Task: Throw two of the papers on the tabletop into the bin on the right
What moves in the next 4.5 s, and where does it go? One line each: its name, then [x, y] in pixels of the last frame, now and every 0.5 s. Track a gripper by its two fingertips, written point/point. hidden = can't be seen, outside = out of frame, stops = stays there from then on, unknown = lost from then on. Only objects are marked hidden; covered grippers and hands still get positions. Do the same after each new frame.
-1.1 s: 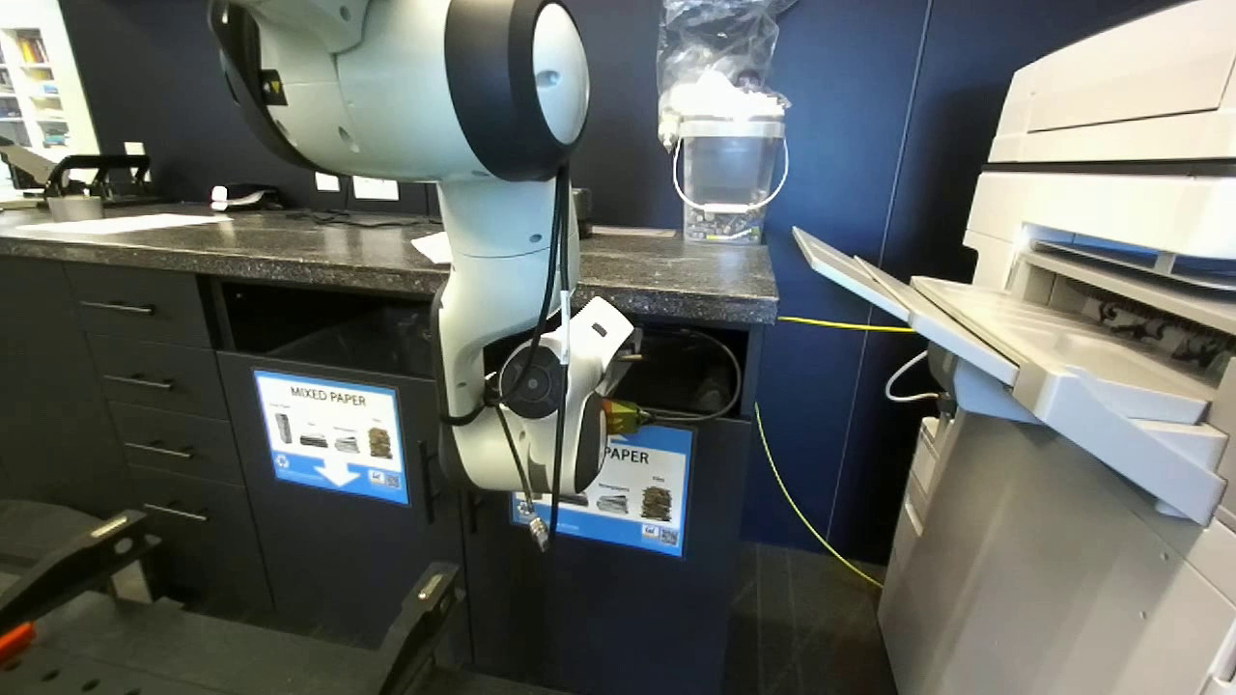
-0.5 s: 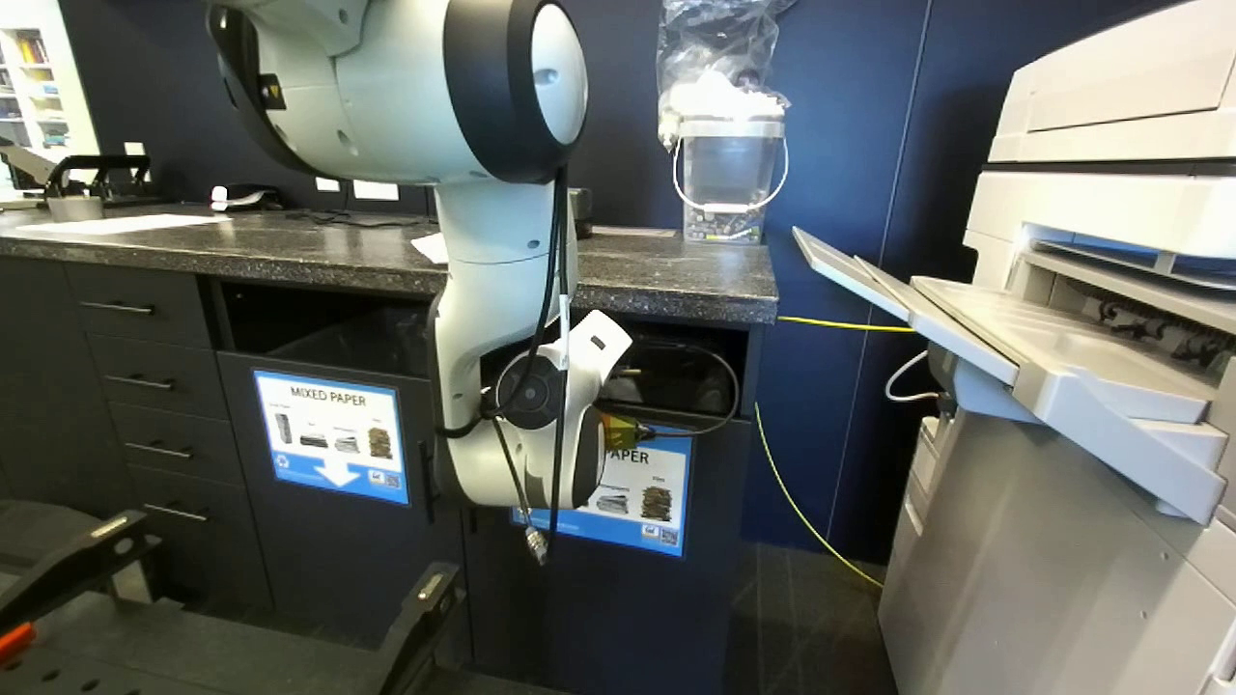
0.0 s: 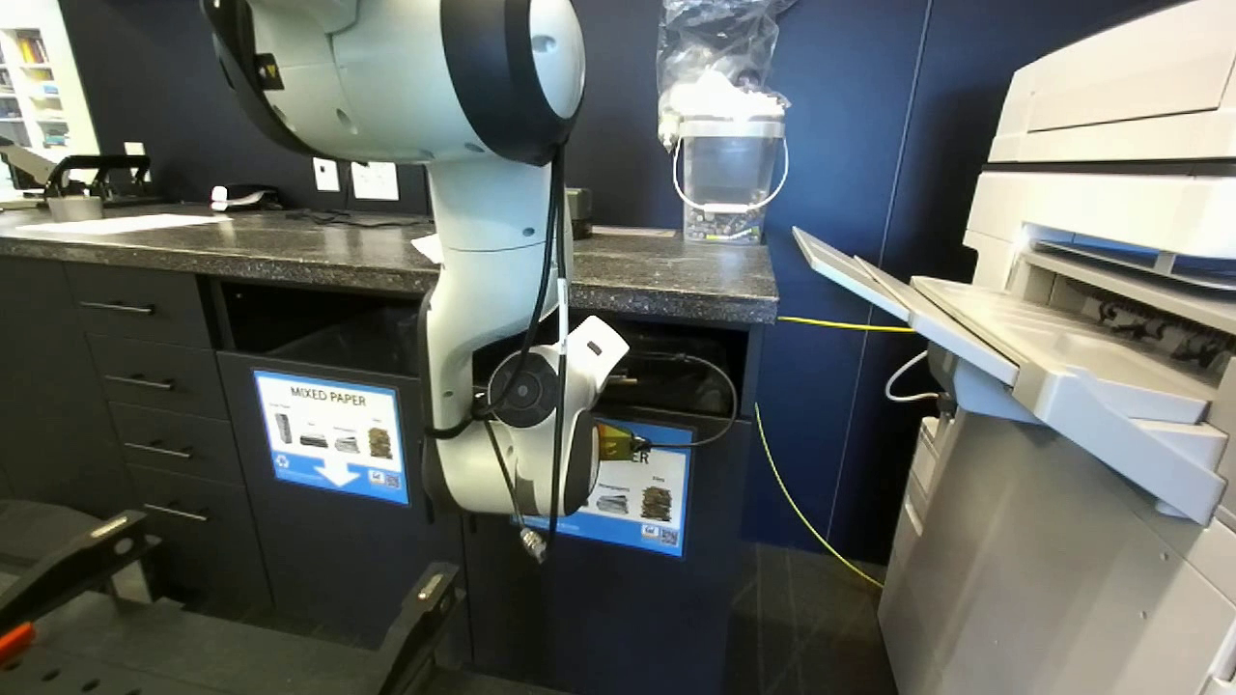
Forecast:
gripper: [616, 376]/[563, 379] [624, 366]/[572, 374] [615, 344]/[562, 359] [604, 359]/[543, 373] [595, 387]/[522, 397] [612, 369]/[522, 381] [642, 244]/[540, 276] [517, 30]/[397, 82] outside outside

